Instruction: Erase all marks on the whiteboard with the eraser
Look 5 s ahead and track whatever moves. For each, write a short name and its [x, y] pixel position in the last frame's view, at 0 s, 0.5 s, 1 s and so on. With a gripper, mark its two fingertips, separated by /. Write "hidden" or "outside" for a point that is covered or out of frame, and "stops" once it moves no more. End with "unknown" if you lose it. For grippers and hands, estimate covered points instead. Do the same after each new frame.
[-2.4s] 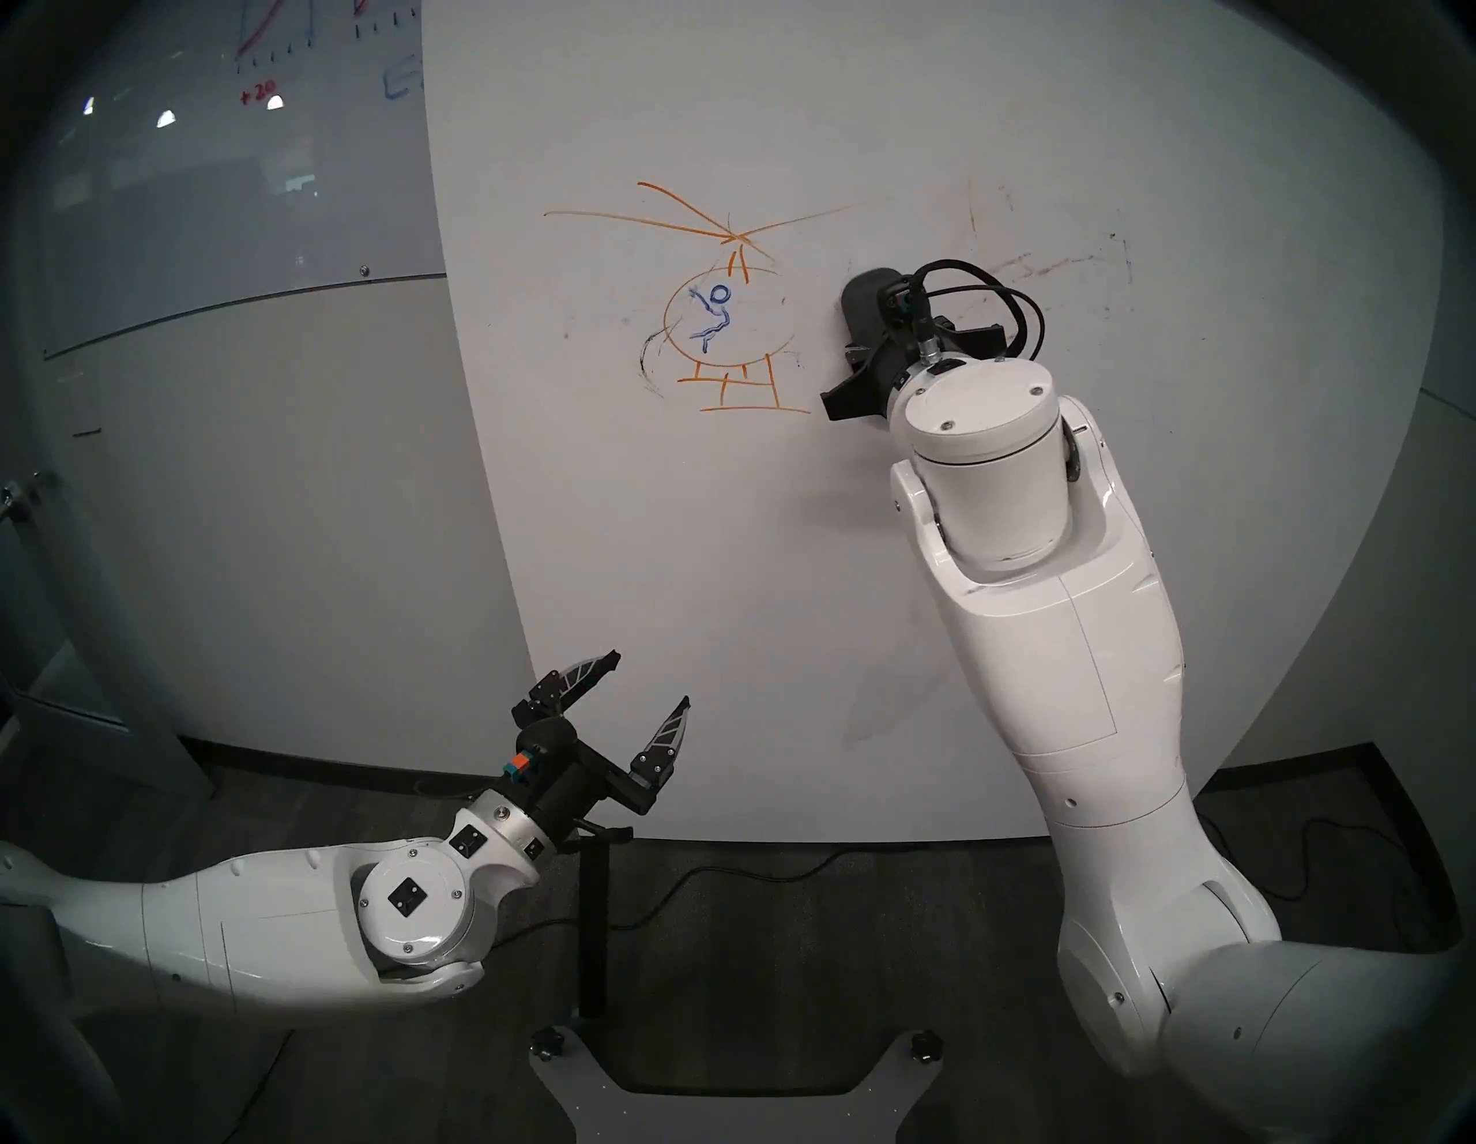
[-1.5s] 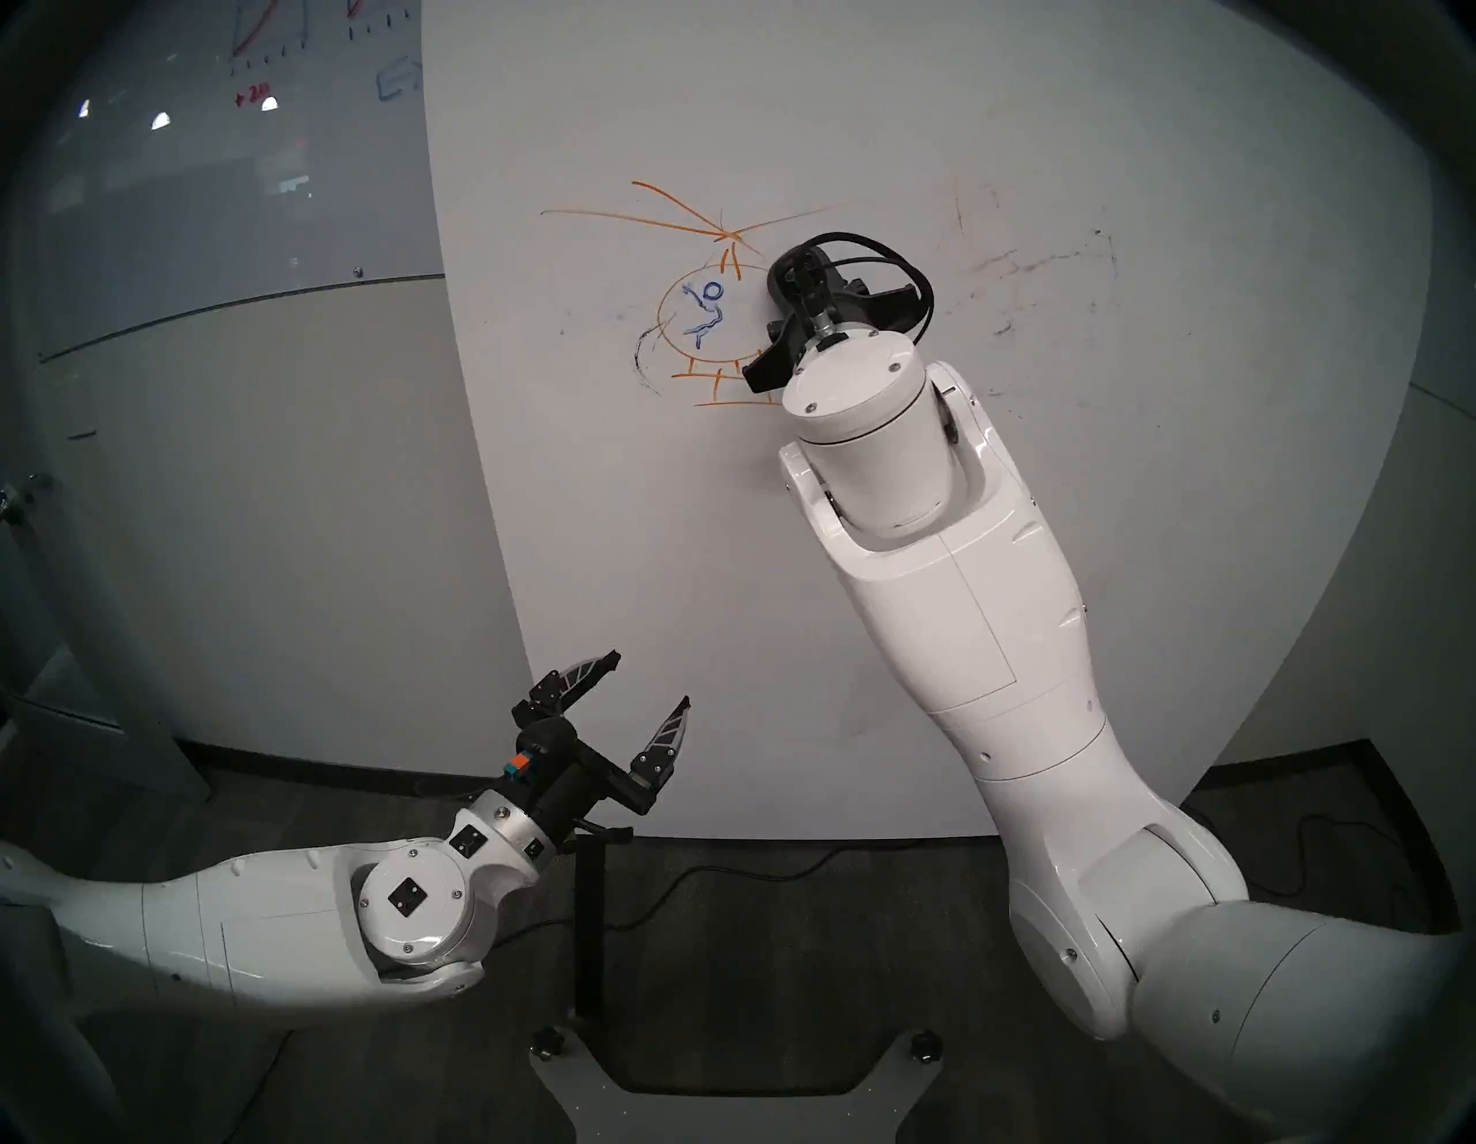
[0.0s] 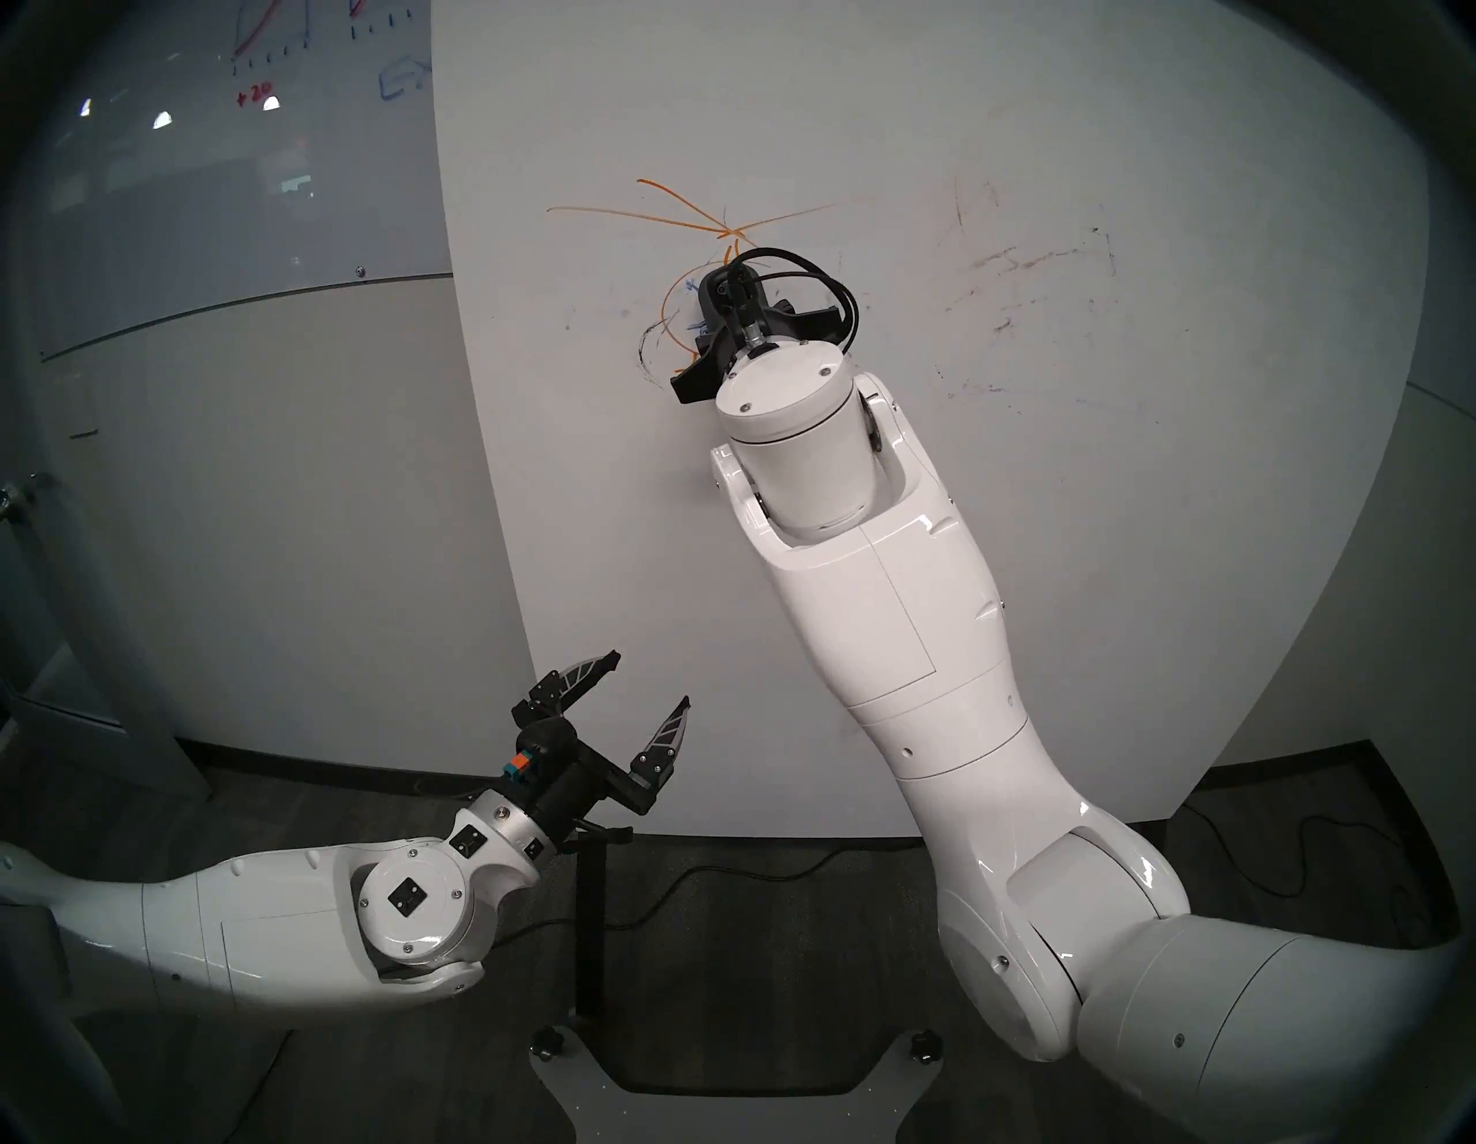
dark gray whiteboard eraser: [736, 337] [736, 331] [736, 326] [736, 324] [736, 321] [735, 320] [734, 318] [733, 316] [733, 305] [741, 214] [740, 187]
robot's right gripper: [757, 308]/[722, 323] [757, 302]/[722, 317] [758, 298]/[722, 311] [758, 296]/[721, 308] [758, 296]/[721, 307] [758, 298]/[720, 308] [758, 299]/[720, 308] [759, 300]/[720, 308] [759, 296]/[720, 304] [775, 183]/[731, 191] [766, 149]/[724, 159]

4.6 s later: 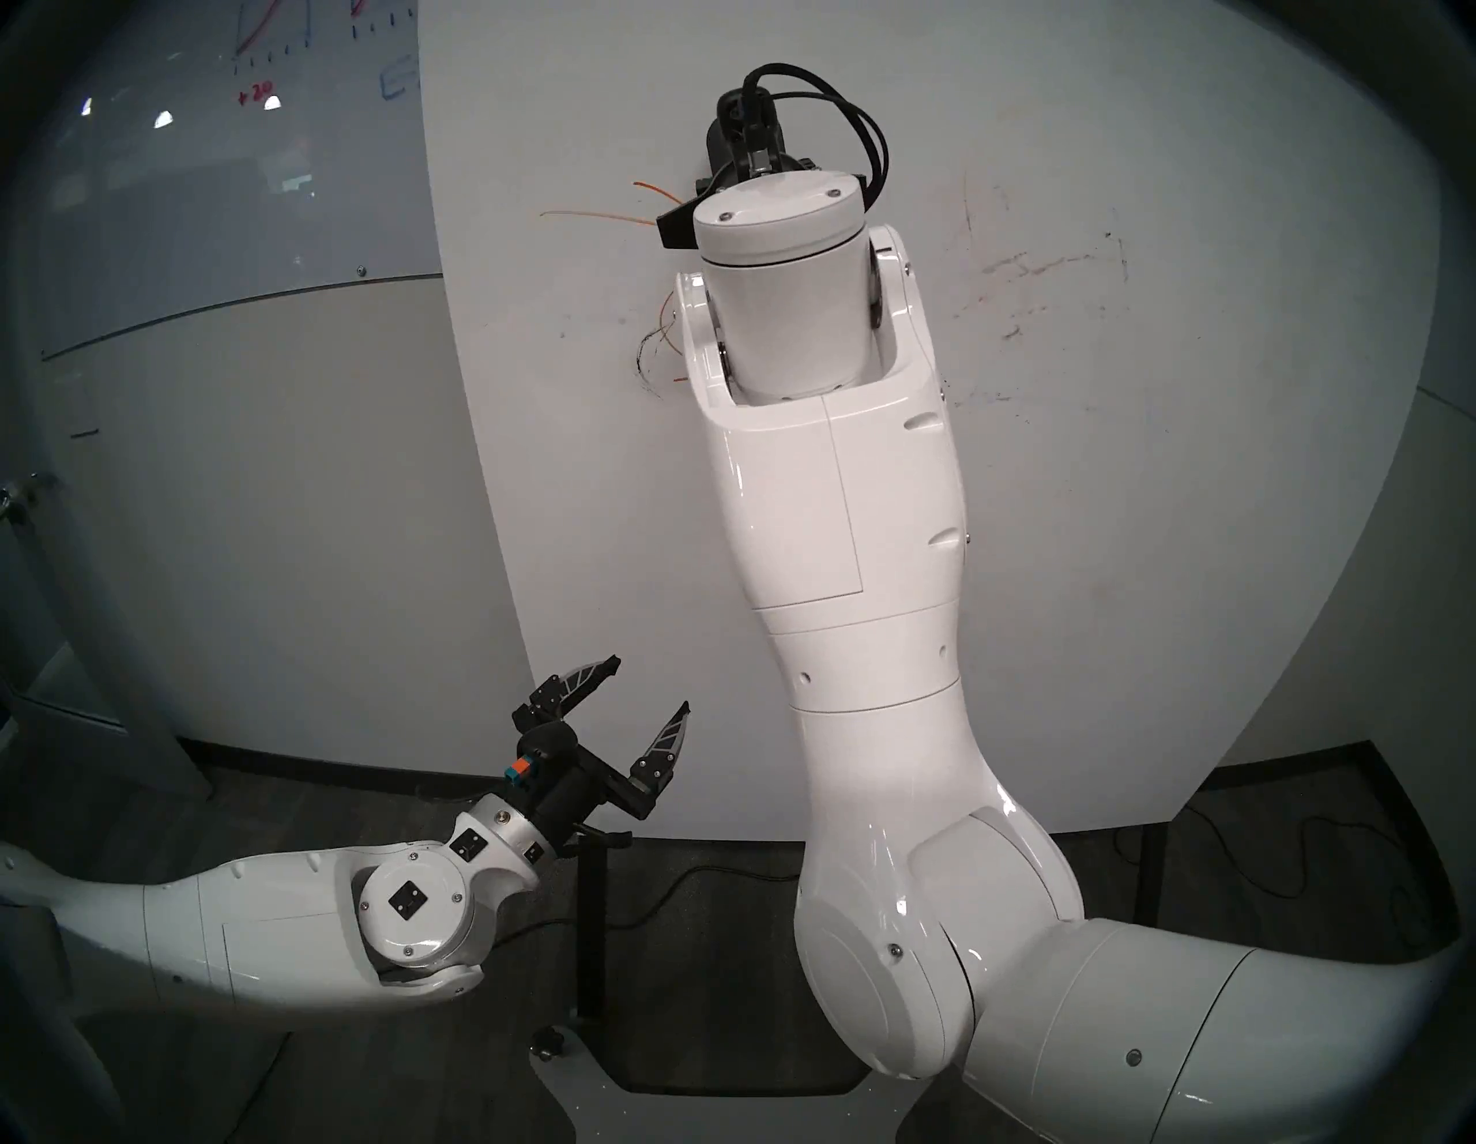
dark gray whiteboard eraser: [743, 191] [740, 186] [737, 181] [736, 177] [736, 176] [735, 176] [731, 178] [731, 185] [732, 197] [733, 210] [733, 220]
robot's right gripper: [776, 167]/[733, 176] [764, 147]/[723, 158] [762, 146]/[721, 156] [761, 151]/[721, 159] [759, 150]/[720, 159] [757, 152]/[719, 164] [757, 161]/[716, 173] [758, 167]/[717, 180] [760, 174]/[719, 186] [761, 196]/[720, 208] [761, 204]/[721, 217]

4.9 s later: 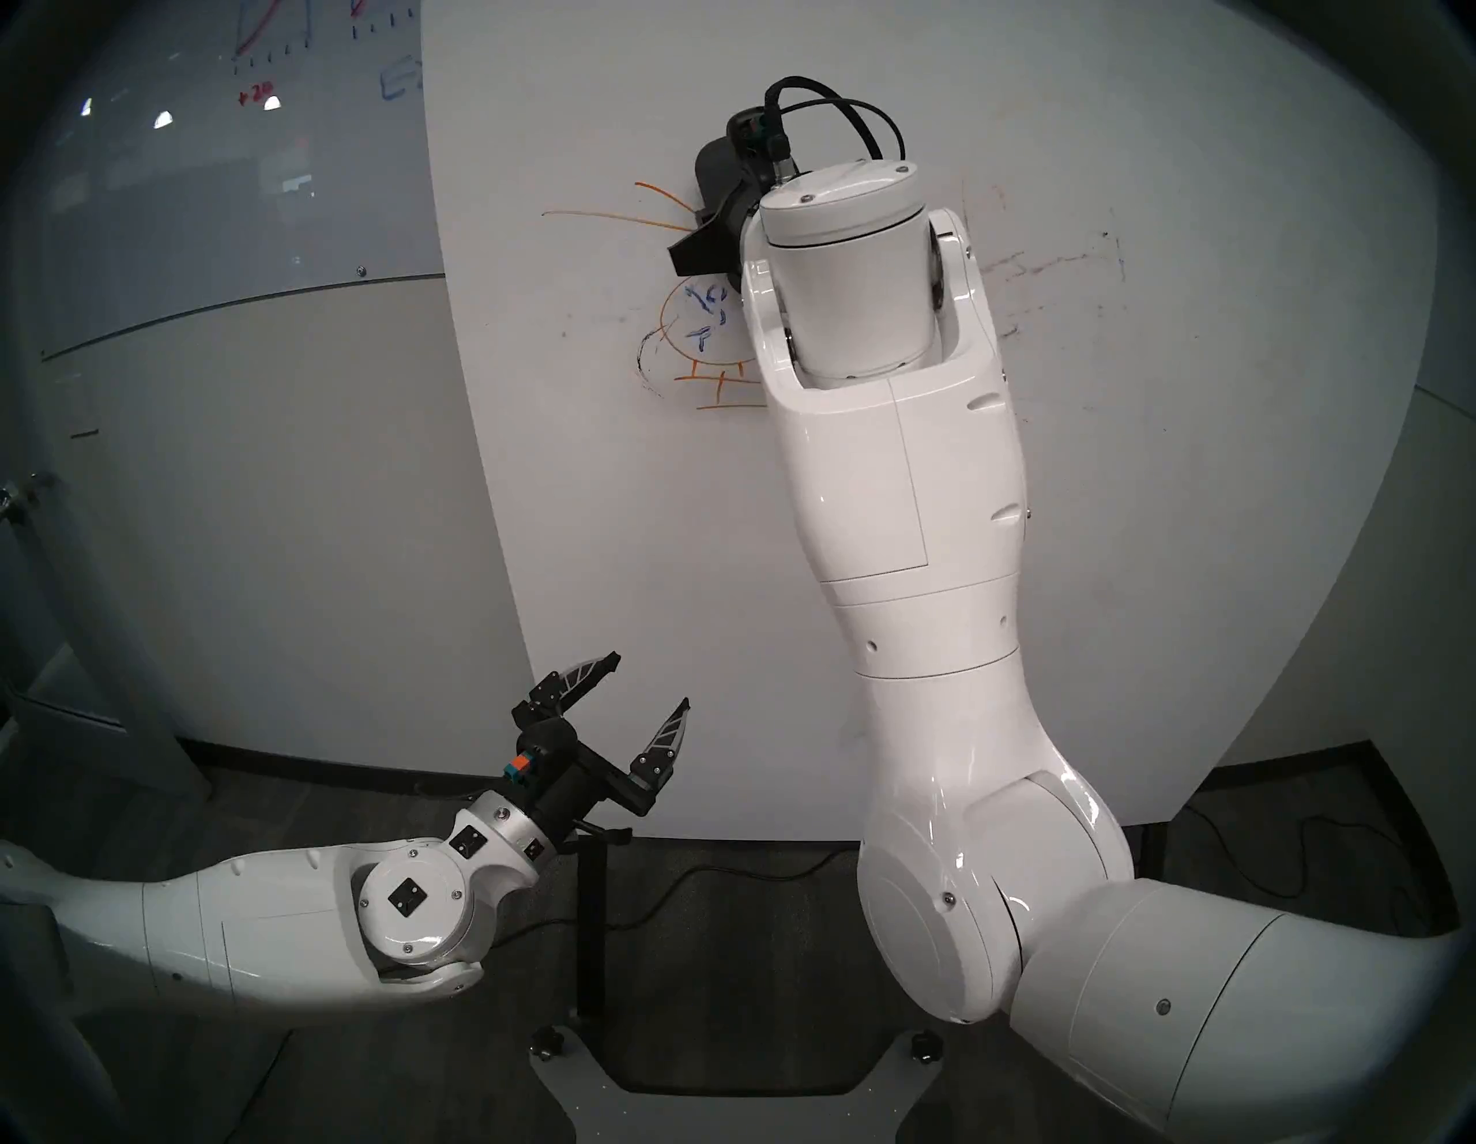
dark gray whiteboard eraser: [733, 219] [733, 221] [729, 224] [708, 232] [686, 240] [672, 245] stops
robot's right gripper: [761, 203]/[721, 216] [759, 204]/[719, 217] [753, 204]/[713, 217] [734, 215]/[694, 229] [709, 229]/[669, 243] [695, 233]/[656, 247] [689, 232]/[650, 246] [690, 232]/[651, 245] [691, 226]/[652, 238] stops

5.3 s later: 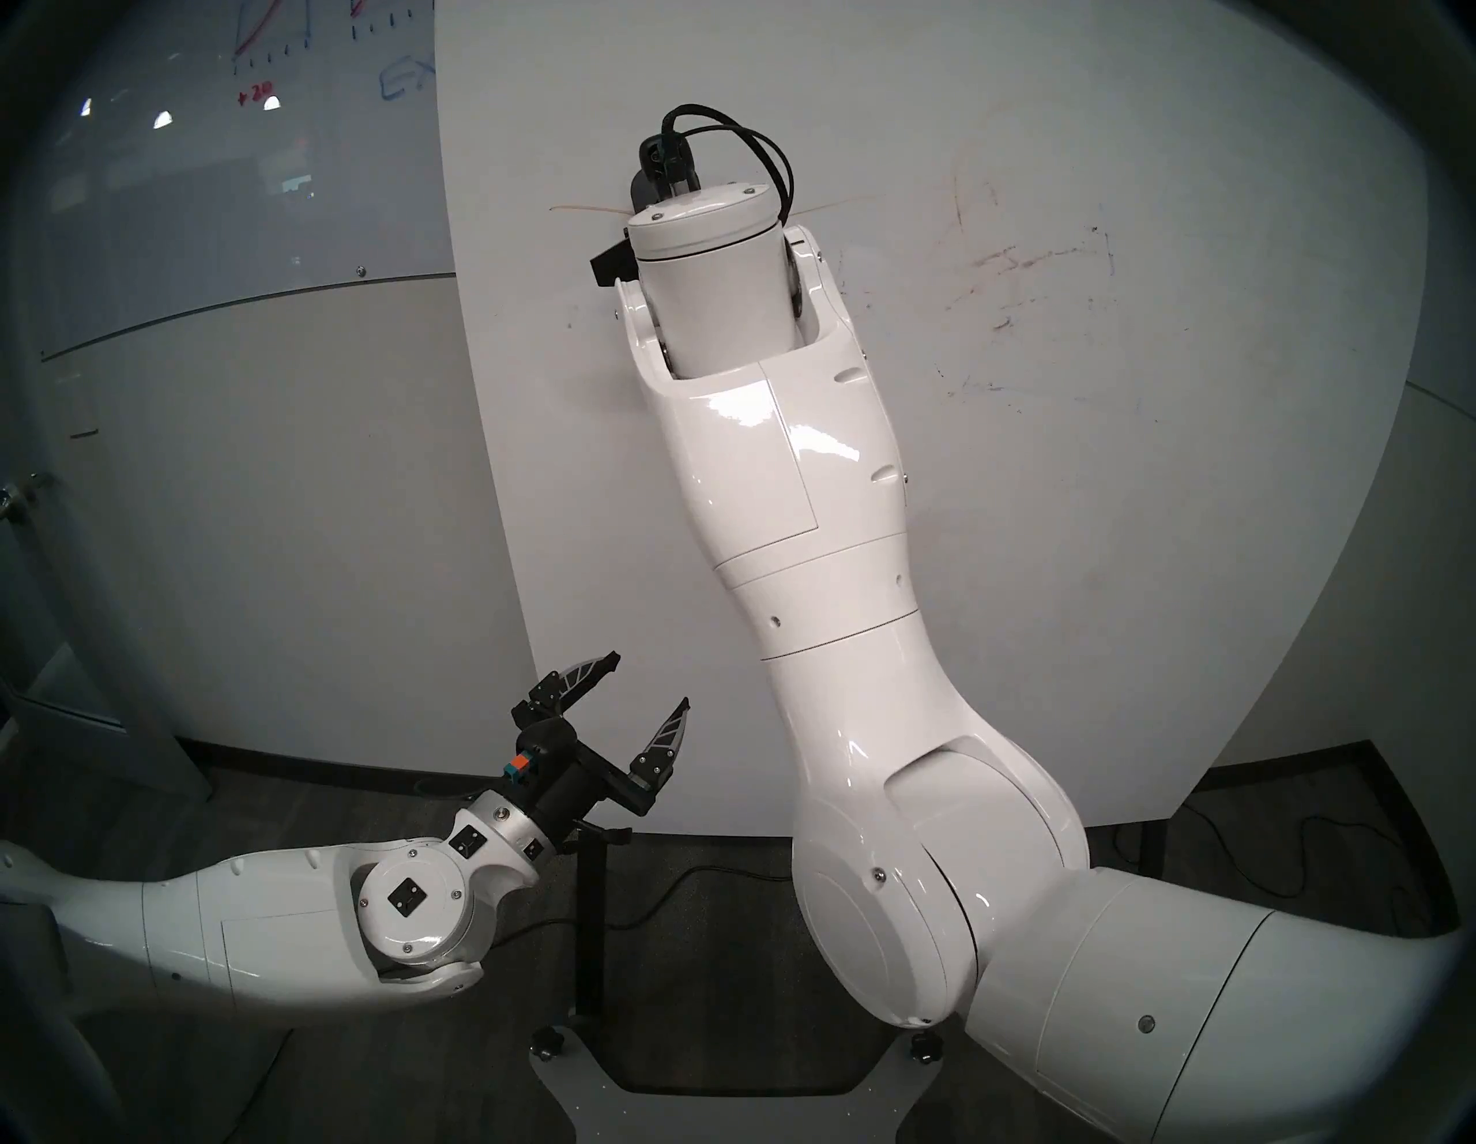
dark gray whiteboard eraser: [671, 240] [671, 237] [671, 234] [671, 232] [671, 229] [673, 226] [766, 168] [777, 164] stops
robot's right gripper: [693, 217]/[654, 227] [694, 213]/[654, 222] [695, 210]/[655, 219] [696, 206]/[655, 215] [696, 203]/[655, 213] [702, 204]/[660, 213] [801, 141]/[756, 145] [810, 139]/[765, 146] [802, 136]/[759, 144] stops

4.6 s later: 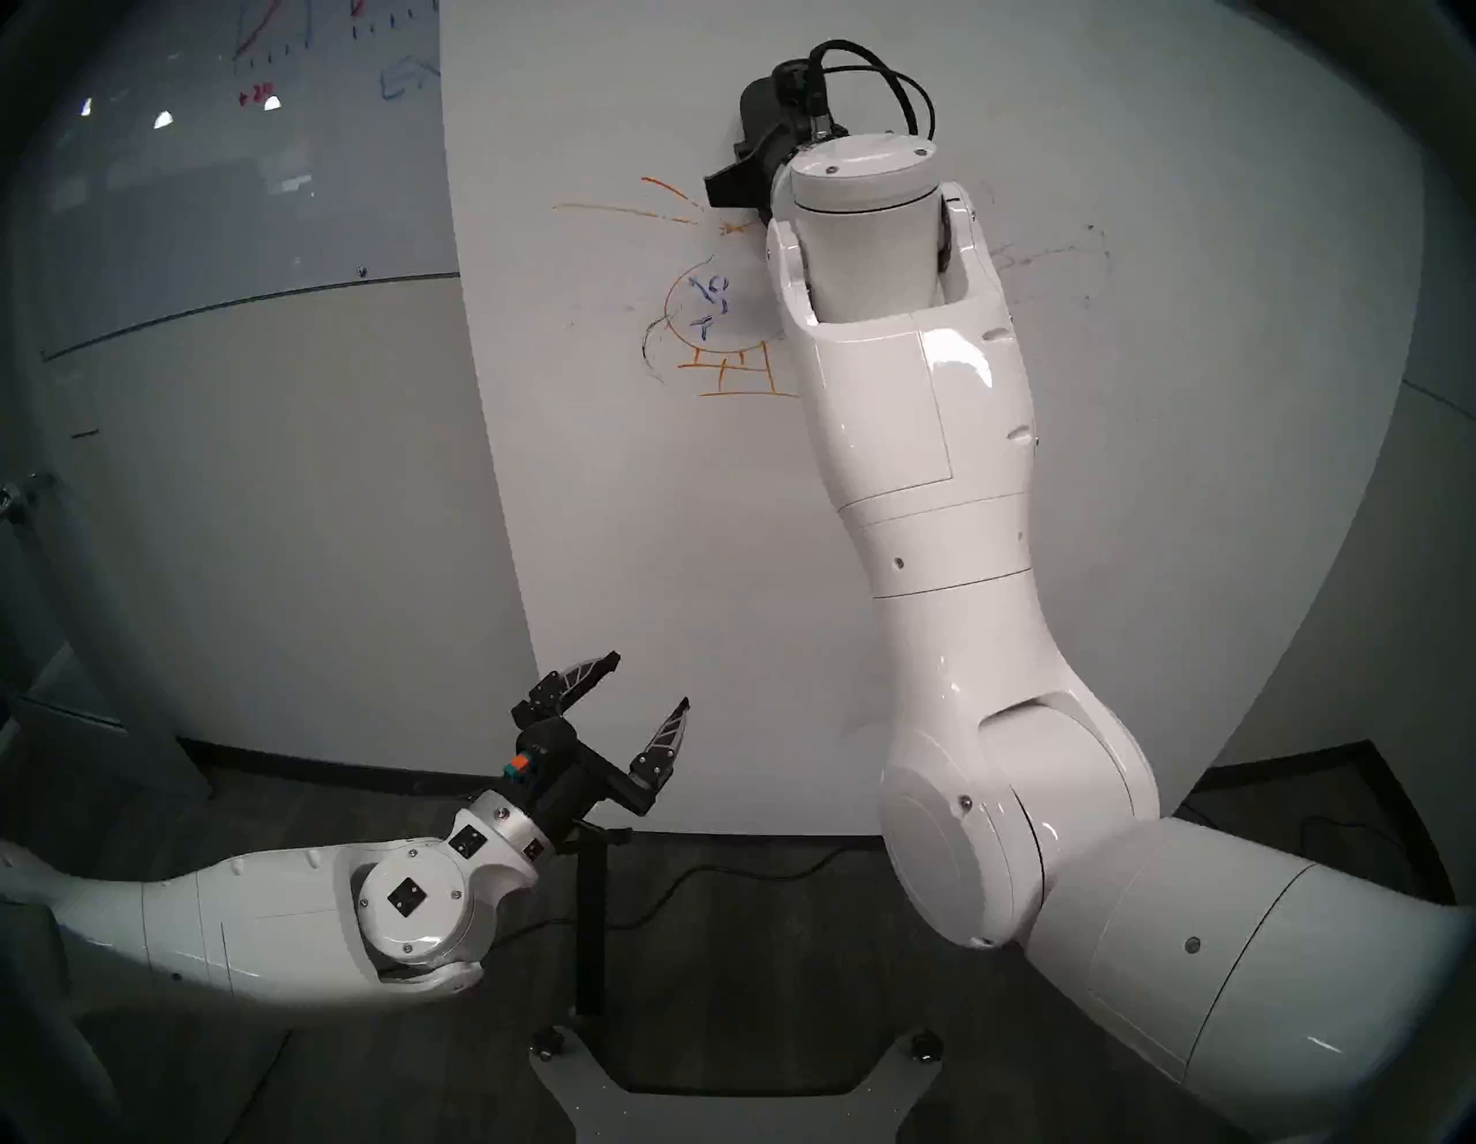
dark gray whiteboard eraser: [779, 157] [781, 156] [782, 155] [784, 171] [785, 188] [787, 200] [788, 205] stops
robot's right gripper: [799, 132]/[758, 140] [800, 132]/[759, 139] [800, 131]/[759, 138] [808, 125]/[751, 137] [824, 121]/[739, 138] [824, 121]/[739, 138] [825, 121]/[739, 138] [824, 119]/[739, 136] [825, 117]/[741, 133] [831, 112]/[745, 127] [835, 107]/[748, 120]

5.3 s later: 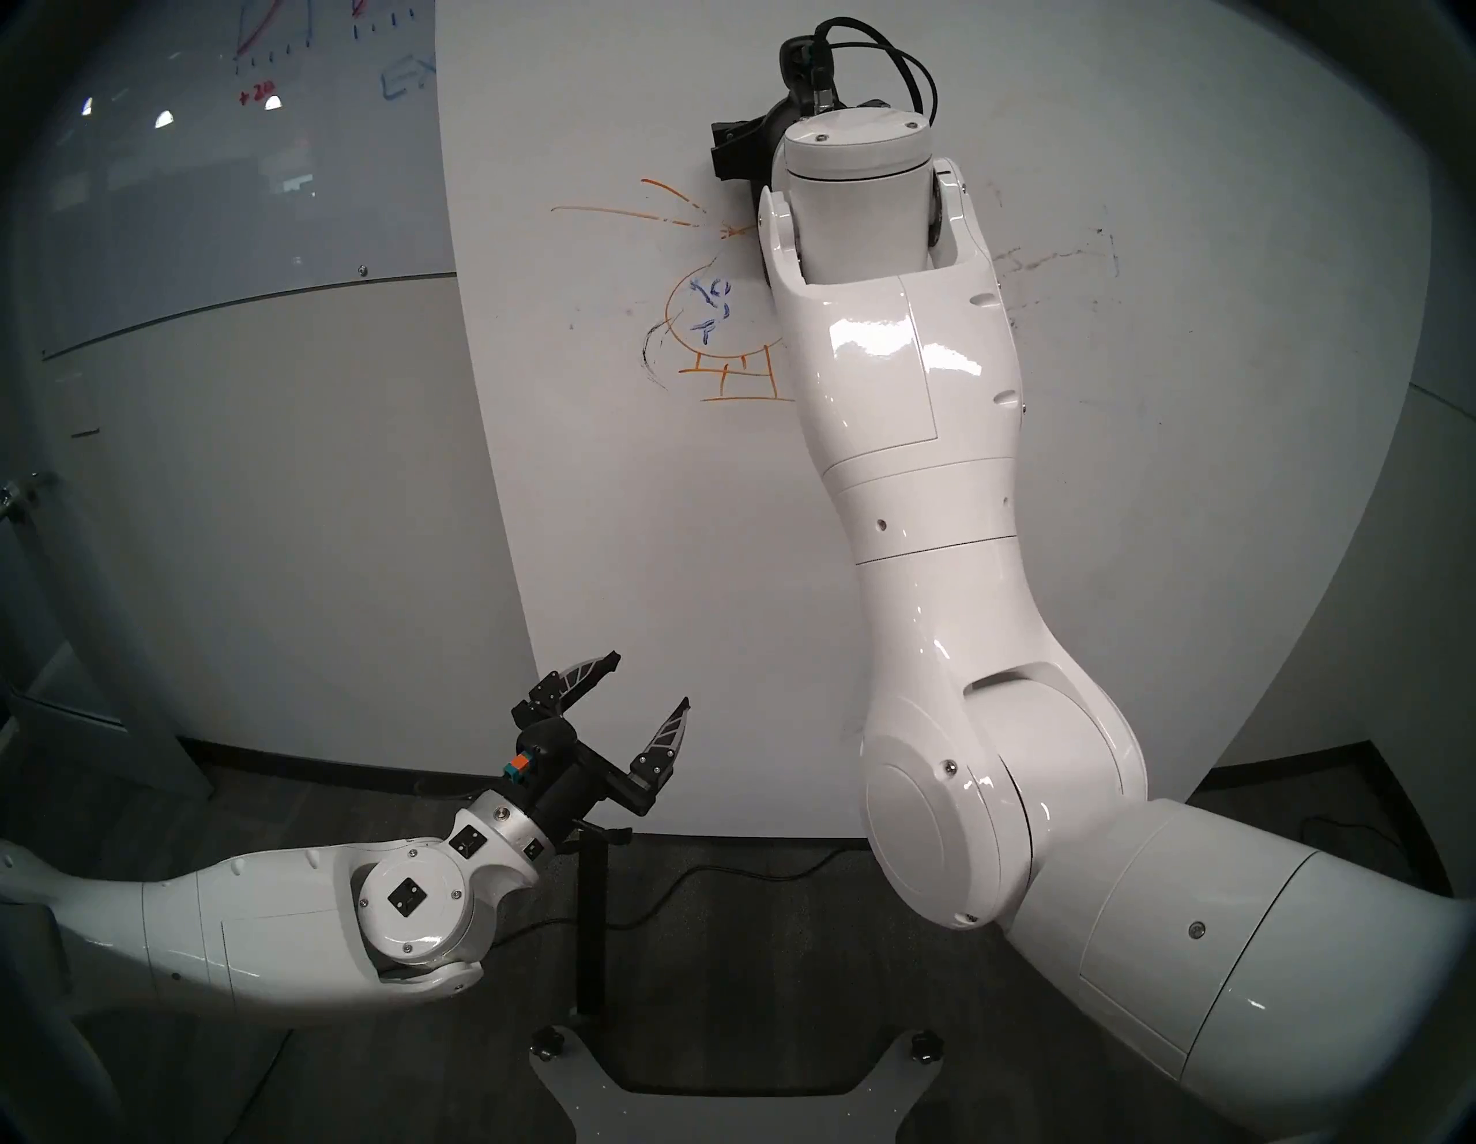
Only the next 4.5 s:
robot's right gripper: [838, 104]/[750, 117] [861, 80]/[770, 89] [1013, 57]/[917, 49] [987, 145]/[883, 146] [970, 143]/[850, 147] [925, 231]/[822, 242] [907, 234]/[806, 243] [893, 252]/[797, 261] [966, 230]/[868, 237] [1032, 216]/[933, 227]

